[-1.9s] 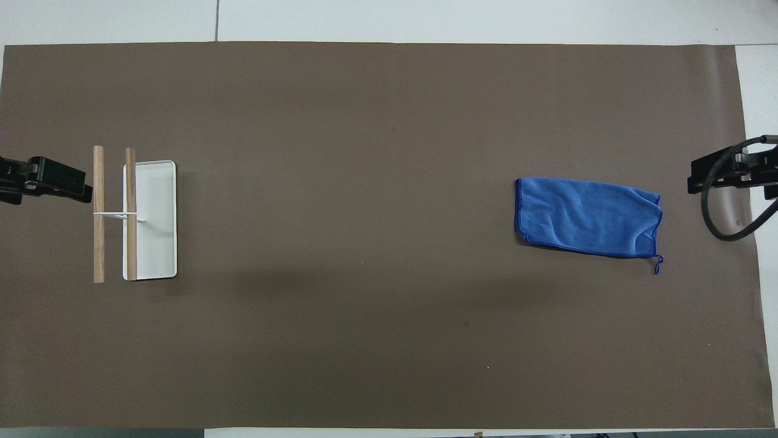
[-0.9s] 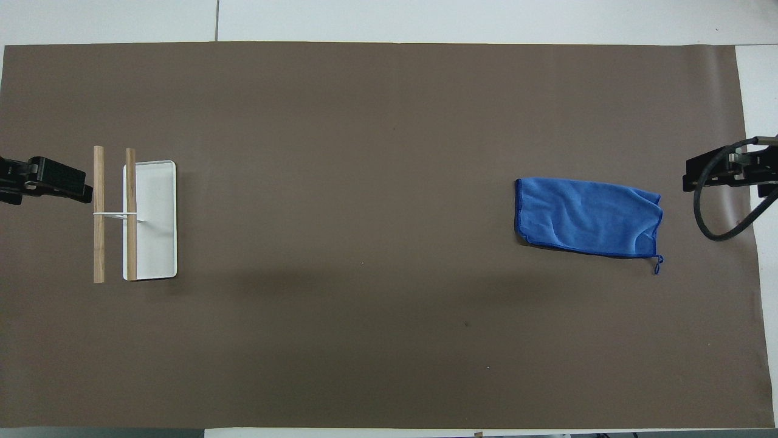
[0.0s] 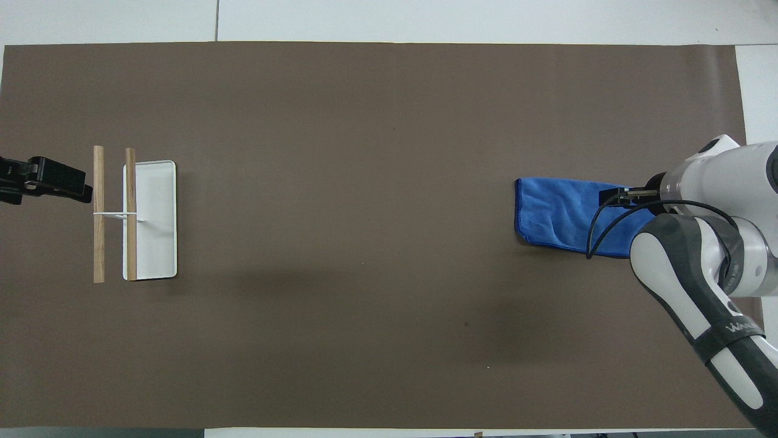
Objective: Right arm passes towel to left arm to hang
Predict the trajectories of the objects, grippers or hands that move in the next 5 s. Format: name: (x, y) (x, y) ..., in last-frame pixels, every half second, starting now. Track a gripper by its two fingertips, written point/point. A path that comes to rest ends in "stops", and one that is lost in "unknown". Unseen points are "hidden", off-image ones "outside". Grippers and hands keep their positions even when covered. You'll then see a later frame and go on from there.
blue towel: (588, 218) (588, 218) (588, 218) (590, 218) (579, 208) (527, 182) (415, 170) (316, 157) (241, 149) (211, 166) (208, 169)
robot's left gripper: (85, 194)/(19, 197) (85, 194)/(19, 197) (85, 194)/(19, 197) (85, 194)/(19, 197) (85, 194)/(19, 197) (85, 194)/(19, 197) (88, 214)/(21, 216) (105, 220)/(41, 229) (156, 192)/(113, 234) (164, 162)/(150, 224) (173, 165)/(172, 227)
robot's right gripper: (650, 202)/(603, 201) (641, 214)/(597, 211) (634, 226)/(593, 223) (620, 225)/(604, 224) (614, 210)/(612, 211) (545, 188)/(543, 188) (421, 167)/(419, 166) (306, 164)/(305, 162) (251, 136)/(251, 133) (218, 157)/(218, 155) (215, 160)/(215, 158)

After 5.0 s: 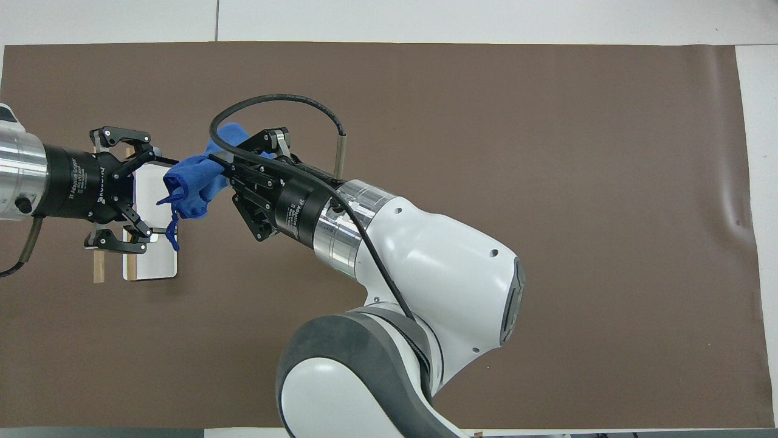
blue towel: (208, 169) (207, 169) (205, 168) (203, 169) (211, 174) (187, 183) (168, 183) (121, 194) (81, 199) (98, 204) (110, 207)
robot's left gripper: (173, 165)/(172, 227) (182, 163)/(194, 222) (197, 175)/(205, 204) (194, 181)/(194, 184) (174, 176)/(175, 178) (142, 164)/(142, 166) (114, 158)/(114, 161) (65, 172)/(66, 175) outside (21, 209)/(23, 211) (45, 227)/(46, 229)
robot's right gripper: (215, 160)/(215, 158) (214, 161)/(214, 158) (211, 164)/(211, 161) (212, 163)/(212, 160) (214, 164)/(214, 157) (312, 127)/(306, 70) (466, 149)/(428, 124) (582, 171)/(528, 165) (710, 181)/(641, 173) (759, 187)/(686, 179) (756, 191)/(681, 186)

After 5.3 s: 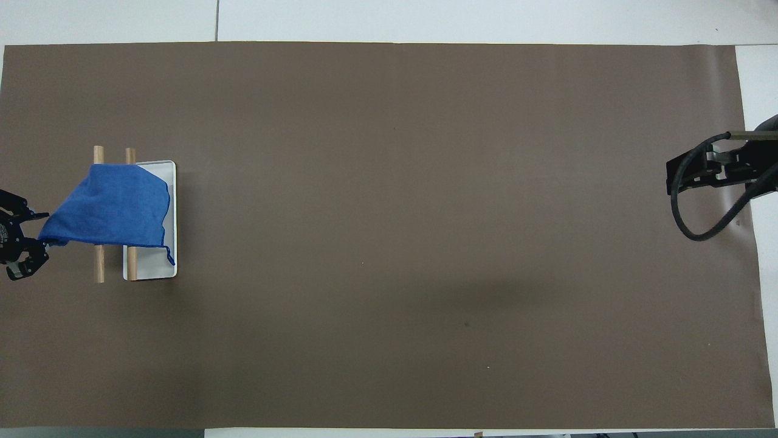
robot's left gripper: (40, 217)/(49, 239) (15, 173)/(21, 229) (58, 147)/(25, 195) (66, 144)/(4, 169) (67, 178)/outside (95, 194)/(30, 195) (90, 203)/(25, 204) (90, 206)/(25, 207) (87, 206)/(21, 207) stops

